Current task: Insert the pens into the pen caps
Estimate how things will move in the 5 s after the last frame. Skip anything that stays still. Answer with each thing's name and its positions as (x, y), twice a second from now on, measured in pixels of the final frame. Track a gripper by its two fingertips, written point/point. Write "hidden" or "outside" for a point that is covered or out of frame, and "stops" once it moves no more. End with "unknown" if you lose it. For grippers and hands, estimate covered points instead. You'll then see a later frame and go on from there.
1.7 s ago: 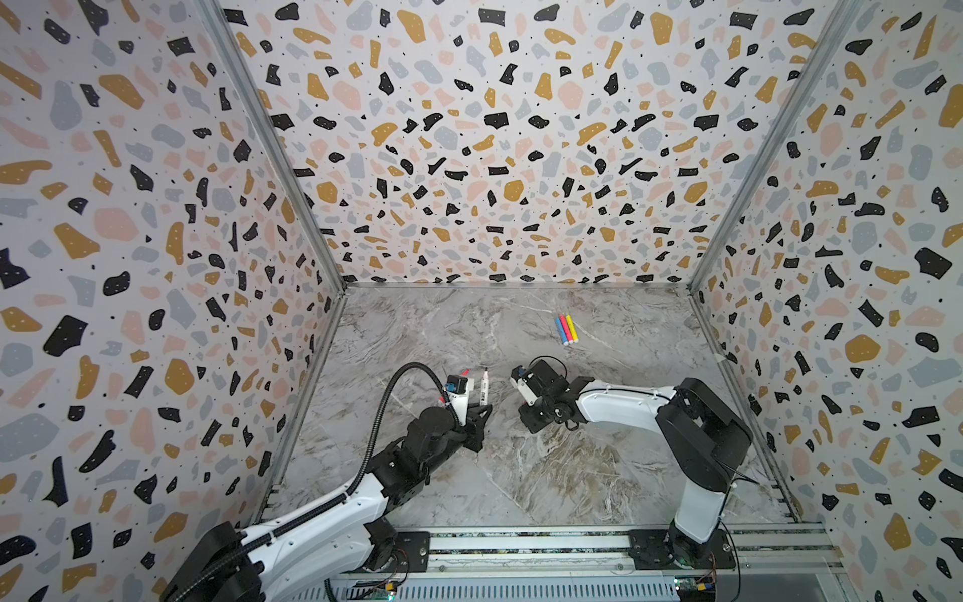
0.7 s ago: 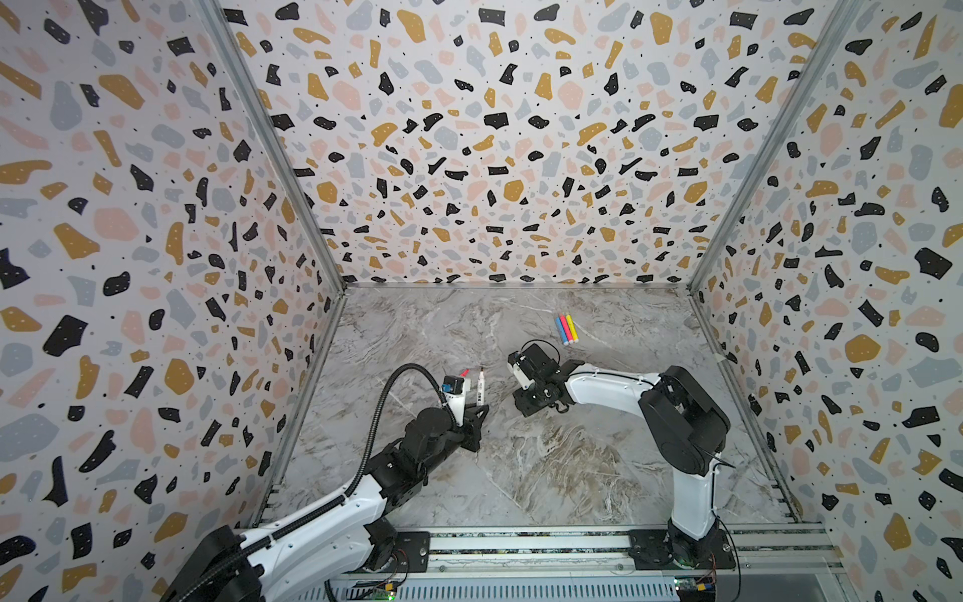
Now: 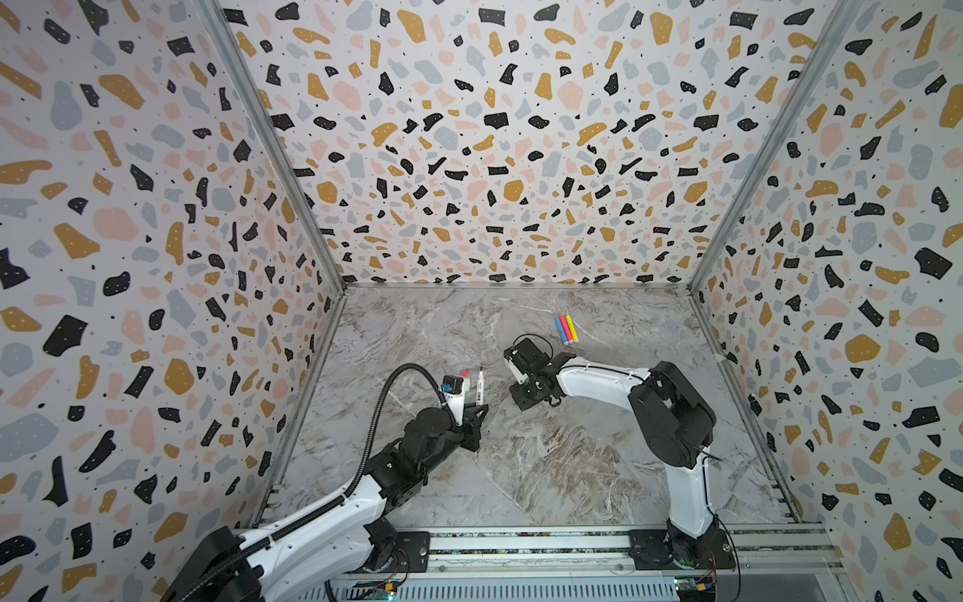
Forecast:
white marker pen: (480, 388) (479, 390) (482, 403) (508, 421) (510, 420) (510, 420) (510, 419) (510, 420) (509, 420) (506, 415) (504, 412)
red pen cap: hidden hidden (531, 376) (520, 383) (515, 384) (511, 384) (509, 385) (509, 392) stops
left gripper: (477, 405)/(487, 406) (476, 406)/(486, 408) (480, 417)/(491, 420) (505, 436)/(516, 439) (509, 433)/(519, 436) stops
right gripper: (512, 390)/(522, 408) (510, 394)/(521, 410) (523, 370)/(527, 378) (517, 369)/(517, 375) (512, 369)/(512, 375) (508, 369)/(508, 375) (505, 370)/(505, 376) (504, 377)/(505, 383) (505, 387)/(506, 394) (508, 401)/(507, 412) (510, 358)/(500, 373)

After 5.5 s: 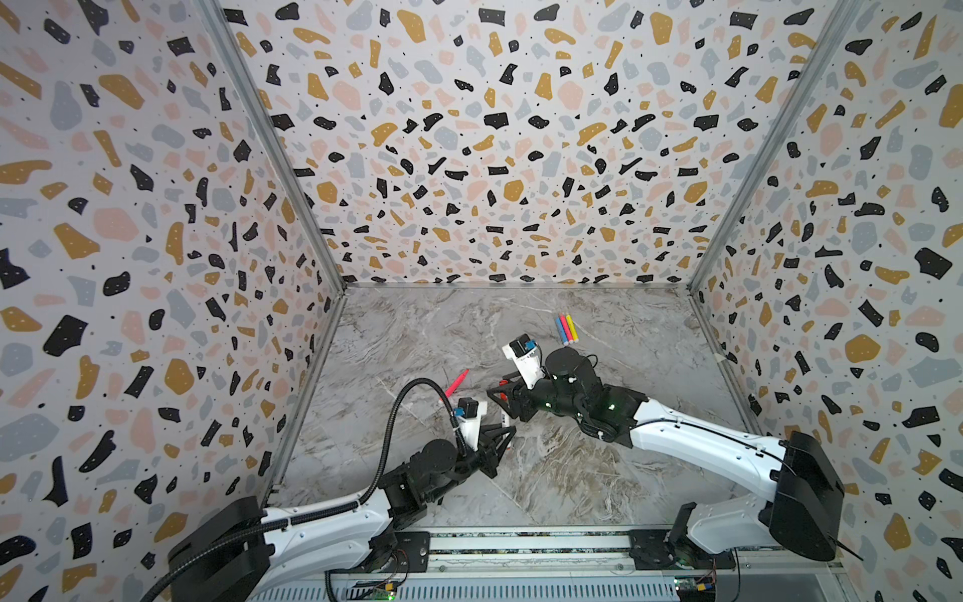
white marker pen: (504, 412) (504, 412) (504, 412) (509, 440) (506, 442) (503, 423) (498, 408) (497, 406) (497, 406) (509, 392) (532, 363)
red pen cap: (503, 393) (501, 390) (501, 390) (512, 417) (512, 419) (504, 401) (496, 386) (495, 384) (495, 384) (509, 368) (531, 338)
left gripper: (504, 427)/(516, 430) (504, 427)/(516, 430) (504, 427)/(516, 430) (504, 454)/(515, 457) (501, 456)/(512, 460) (500, 438)/(510, 441) (496, 423)/(507, 427) (495, 421)/(506, 426) (495, 421)/(506, 426) (493, 418)/(506, 424) (482, 411)/(499, 417)
right gripper: (501, 384)/(489, 393) (501, 378)/(487, 387) (498, 378)/(487, 387) (506, 404)/(500, 411) (506, 406)/(500, 412) (516, 396)/(506, 405) (518, 401)/(506, 414) (505, 404)/(495, 418) (500, 403)/(491, 415) (512, 389)/(504, 399) (531, 359)/(530, 367)

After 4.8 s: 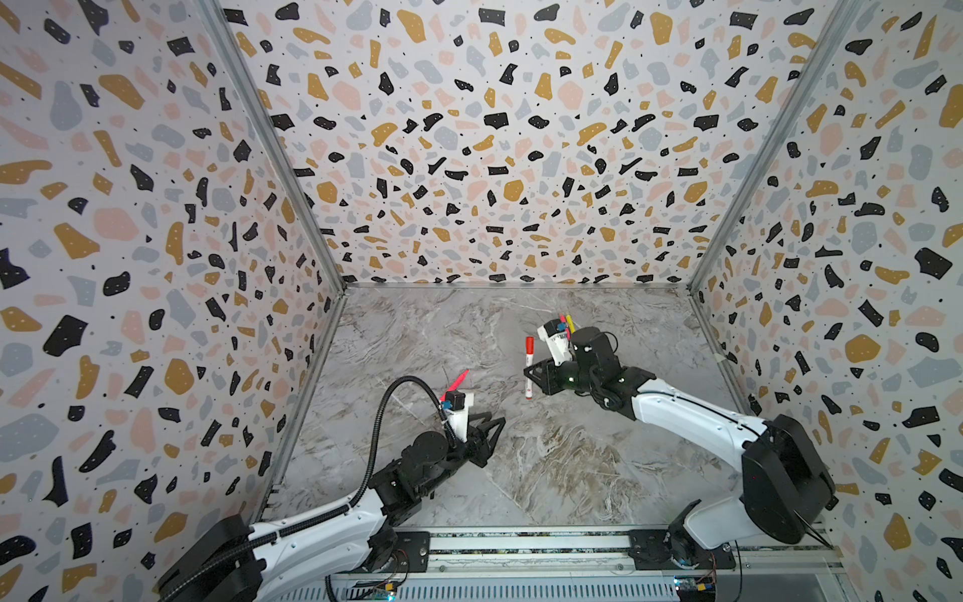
white marker pen: (528, 370) (537, 352) (536, 349) (545, 339) stops
red pen cap: (530, 345) (533, 328) (525, 328) (534, 322) (543, 321) stops
pink highlighter pen: (454, 385) (454, 385) (454, 385) (454, 385) (454, 385) (454, 385) (454, 385) (455, 385) (462, 386) (475, 387) (487, 390)
left gripper: (489, 414)/(506, 420) (472, 408)/(489, 412) (454, 406)/(472, 406) (450, 405)/(469, 406) (451, 402)/(469, 402) (448, 391)/(464, 394) (447, 385)/(462, 390) (450, 385)/(463, 390) (458, 388)/(467, 391) (469, 397)/(478, 399) (480, 404)/(489, 406)
right gripper: (530, 367)/(524, 373) (534, 348)/(540, 358) (528, 345)/(537, 354) (536, 337)/(546, 343) (537, 340)/(554, 343) (557, 343)/(568, 355) (568, 352)/(577, 371) (566, 367)/(578, 385) (561, 371)/(574, 390) (554, 379)/(571, 399) (544, 385)/(559, 404)

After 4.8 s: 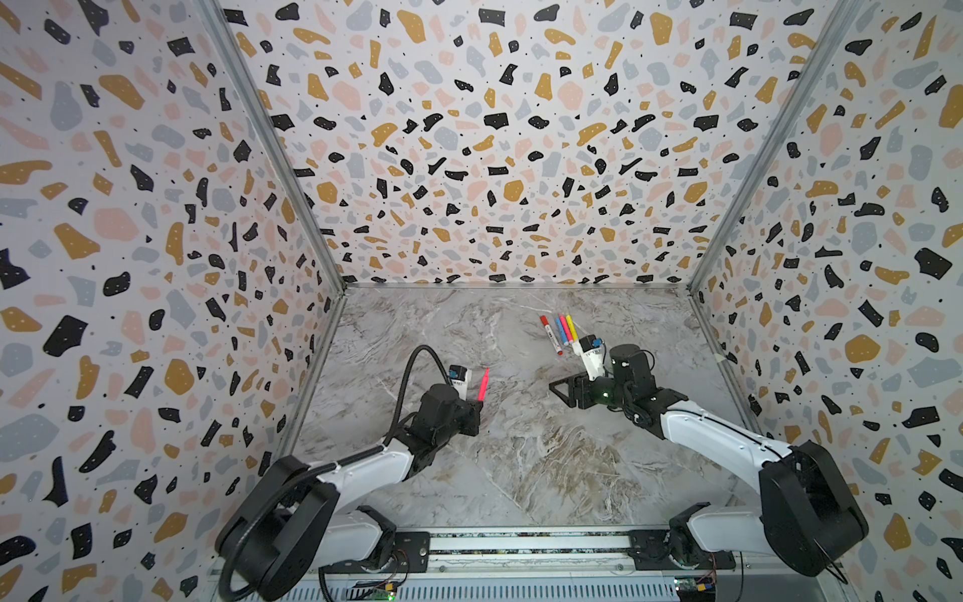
pink highlighter pen: (483, 388) (493, 393) (504, 398) (510, 401) (509, 403) (509, 406) (507, 409) (501, 415) stops
left gripper: (476, 402)/(484, 403) (486, 406)/(495, 409) (497, 411)/(506, 415) (505, 415)/(514, 420) (506, 417)/(516, 422) (506, 418)/(516, 422) (503, 417)/(514, 420) (498, 422)/(508, 425) stops
right gripper: (551, 384)/(569, 405) (535, 387)/(546, 403) (518, 390)/(522, 401) (507, 393)/(507, 401) (505, 396)/(504, 404) (503, 400)/(503, 407) (501, 404)/(501, 411) (532, 375)/(546, 393) (571, 362)/(578, 383) (582, 362)/(583, 382) (574, 369)/(575, 387)

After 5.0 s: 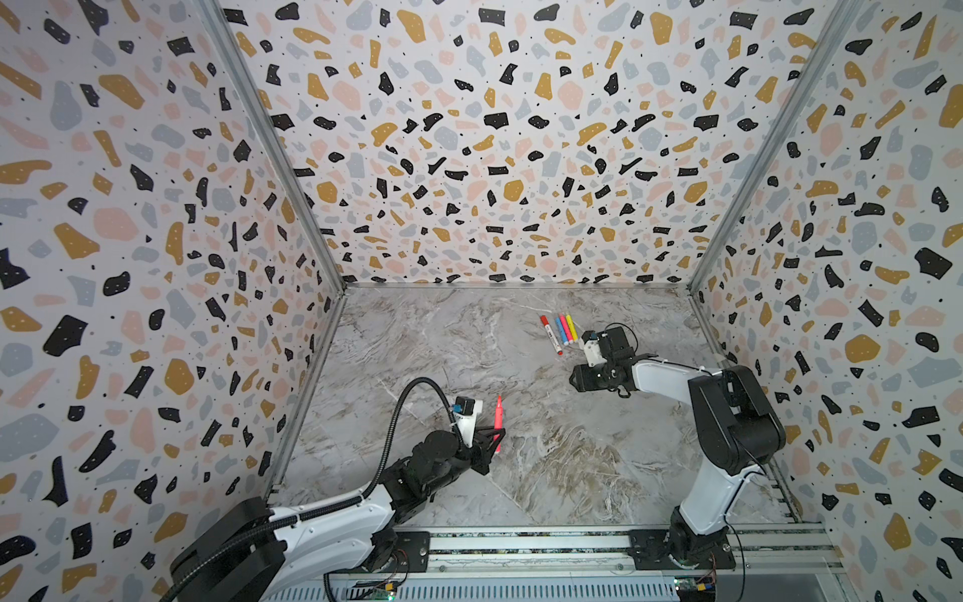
pink highlighter pen: (498, 421) (498, 421) (498, 421) (498, 421) (498, 421) (497, 421) (498, 421) (515, 438) (527, 440) stops
left gripper: (495, 427)/(506, 430) (495, 427)/(506, 430) (495, 427)/(506, 430) (495, 427)/(506, 430) (494, 428)/(505, 431) (493, 428)/(503, 431) (493, 428)/(504, 431) (510, 443)/(521, 446) (523, 445)/(533, 449) stops
right gripper: (573, 370)/(575, 388) (571, 370)/(575, 389) (583, 371)/(582, 391) (583, 374)/(581, 393) (580, 380)/(580, 392) (573, 386)/(574, 395) (563, 391)/(564, 400) (546, 383)/(545, 390) (535, 385)/(535, 391) (531, 389)/(531, 395) (529, 394)/(529, 400)

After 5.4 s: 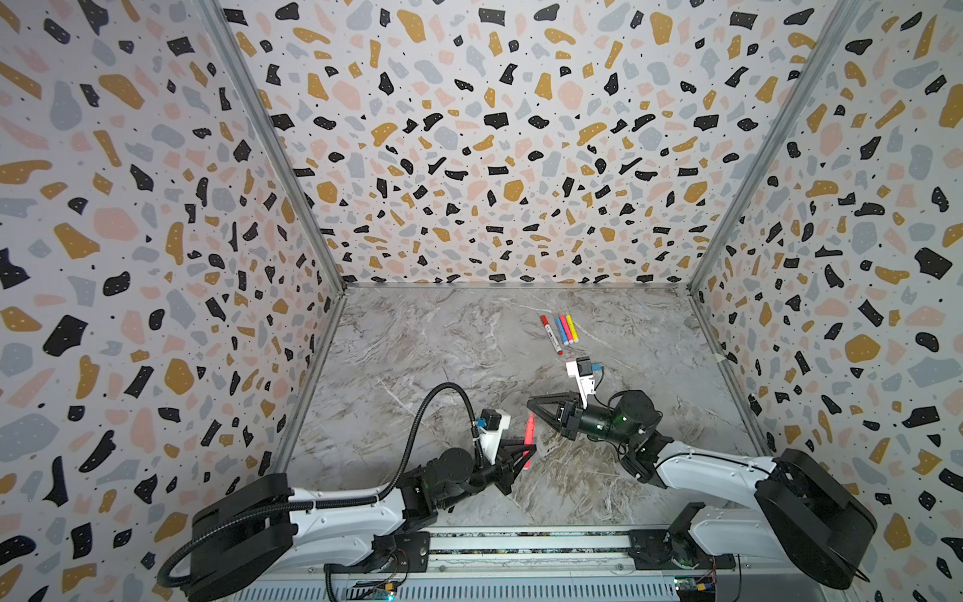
pink highlighter pen: (530, 439) (527, 436) (527, 434) (522, 438) (518, 445) (515, 452) (510, 449) (503, 444) (498, 438) (498, 430) (506, 410)
clear pen cap: (531, 408) (528, 408) (528, 405) (526, 410) (522, 417) (518, 425) (512, 422) (504, 418) (498, 413) (495, 406) (504, 386)
left gripper: (525, 444)/(536, 448) (524, 439)/(534, 444) (524, 438)/(534, 441) (520, 440)/(531, 444) (516, 446)/(527, 451) (512, 453)/(523, 458) (506, 450)/(517, 454) (500, 444)/(511, 449) (495, 438)/(506, 442) (497, 432)/(509, 435) (503, 409)/(514, 412)
right gripper: (528, 399)/(528, 405) (536, 421)/(531, 432) (546, 391)/(536, 403) (534, 389)/(525, 400) (524, 399)/(516, 408) (516, 409)/(510, 417) (513, 414)/(504, 423) (510, 418)/(499, 430) (517, 421)/(503, 435) (561, 418)/(543, 433) (605, 403)/(580, 413)

